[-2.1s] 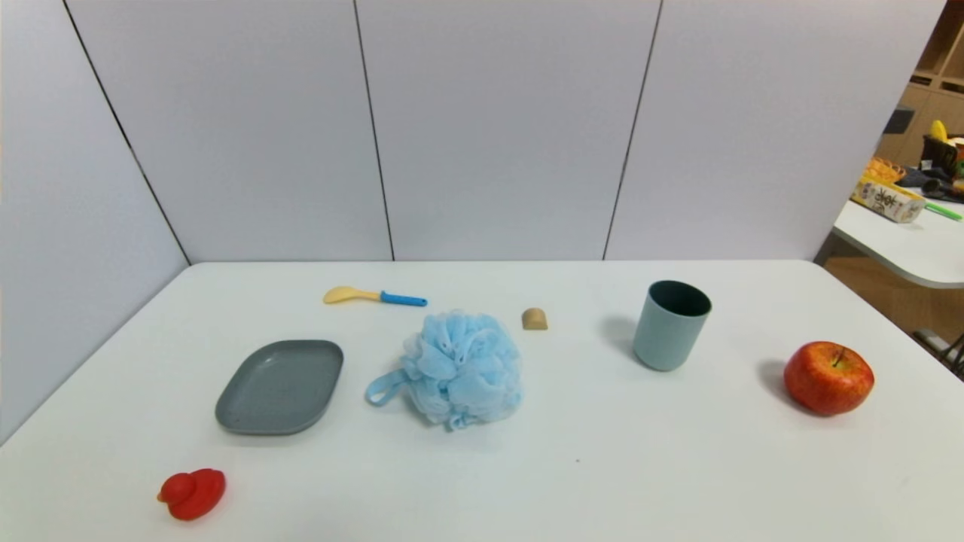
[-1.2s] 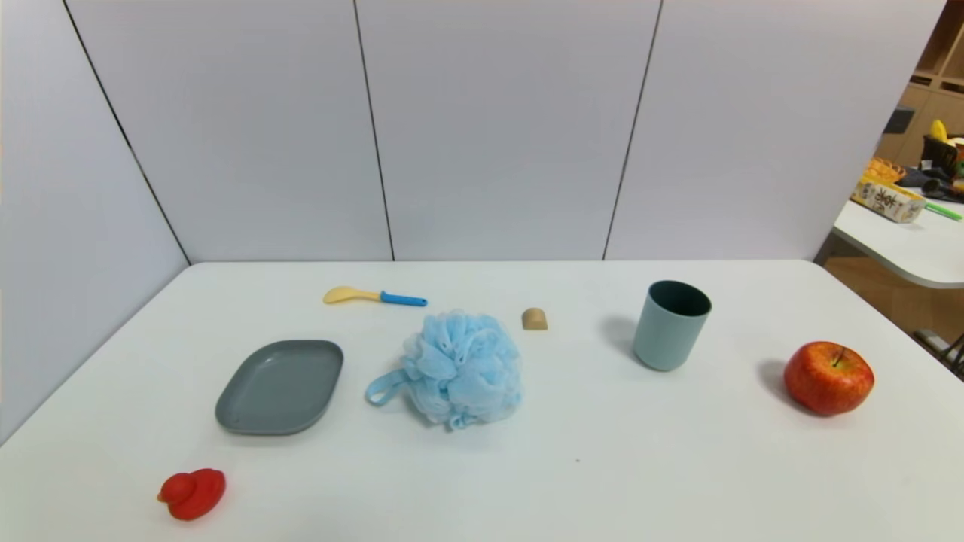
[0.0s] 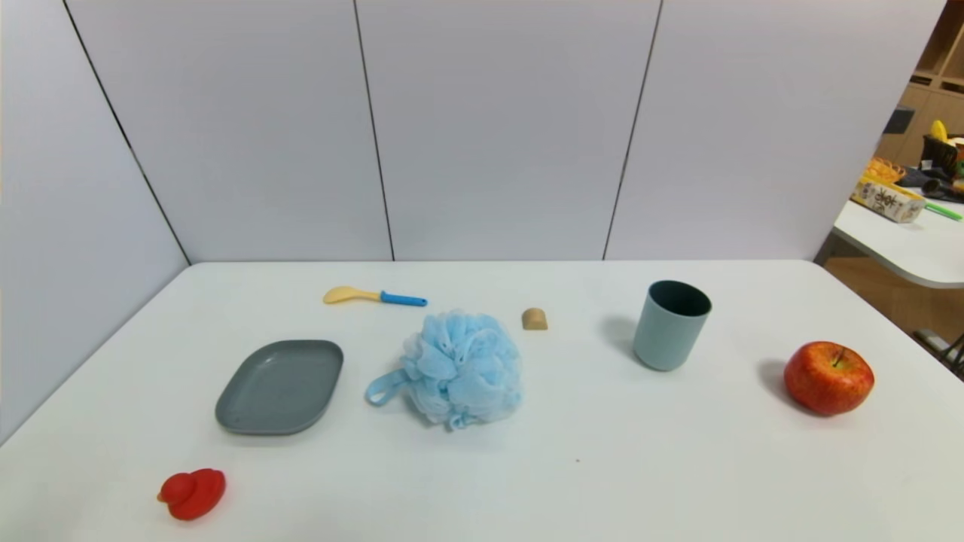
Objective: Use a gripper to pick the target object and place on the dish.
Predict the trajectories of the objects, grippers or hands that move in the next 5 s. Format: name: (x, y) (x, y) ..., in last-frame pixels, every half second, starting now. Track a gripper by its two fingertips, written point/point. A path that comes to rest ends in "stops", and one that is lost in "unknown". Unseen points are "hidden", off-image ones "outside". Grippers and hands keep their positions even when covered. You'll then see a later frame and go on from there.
robot's left gripper: outside outside (177, 91)/(246, 143) (316, 166)/(379, 221) (360, 216)/(417, 276) (378, 272)/(429, 336) (412, 304)/(458, 364) (434, 307)/(479, 362) (445, 319)/(489, 373) (447, 346)/(489, 403) (456, 353)/(494, 412)

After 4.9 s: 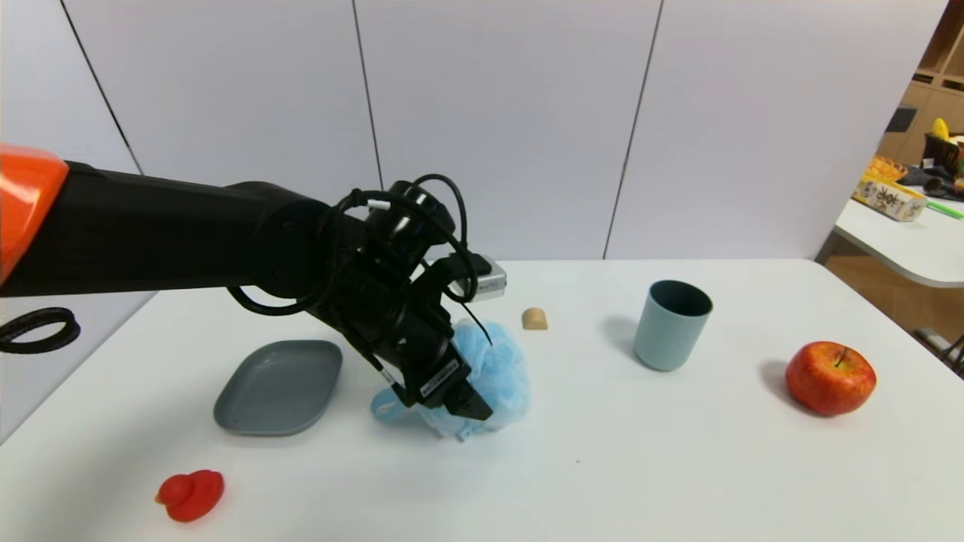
light blue bath pouf: (468, 379) (478, 381) (485, 383) (497, 385) (495, 369) (450, 299) (404, 230) (291, 185) (216, 254) (220, 311) (246, 323)
robot's left gripper: (453, 350)/(492, 410) (461, 362)/(498, 421) (468, 370)/(498, 419) (482, 389)/(487, 397) (482, 376)/(487, 383) (454, 313)/(460, 319) (383, 241)/(390, 246) (270, 202)/(280, 206) (184, 274)/(197, 277) (190, 324)/(202, 328) (220, 335)/(231, 339)

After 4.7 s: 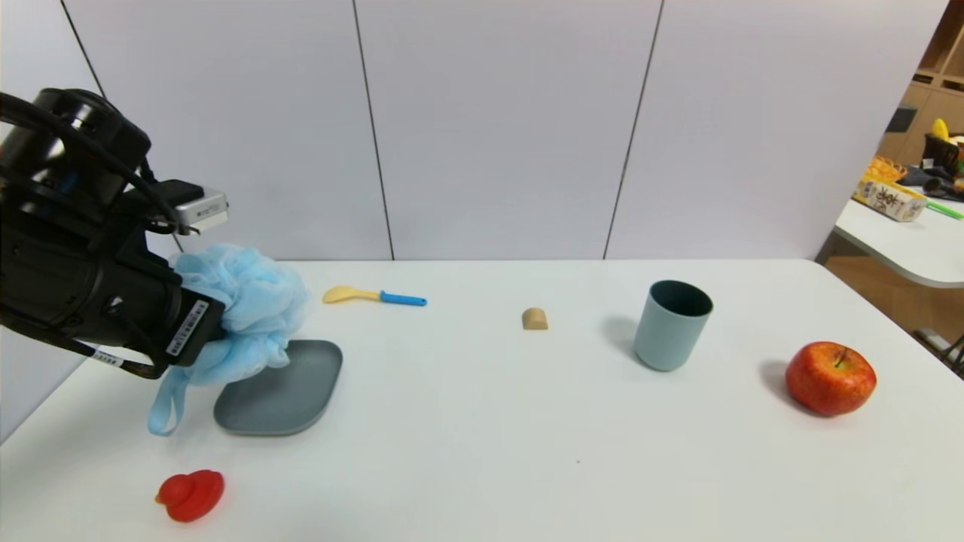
light blue bath pouf: (235, 315) (256, 330) (263, 346) (259, 360) (257, 379) (263, 389) (261, 381) (253, 373) stops
robot's left gripper: (205, 327)/(216, 331) (230, 340)/(240, 343) (241, 351)/(251, 355) (226, 373)/(236, 376) (226, 377)/(242, 382) (215, 369)/(269, 388) (226, 328)/(295, 348) (224, 278)/(302, 292) (190, 161)/(282, 167) (3, 31)/(116, 39) outside

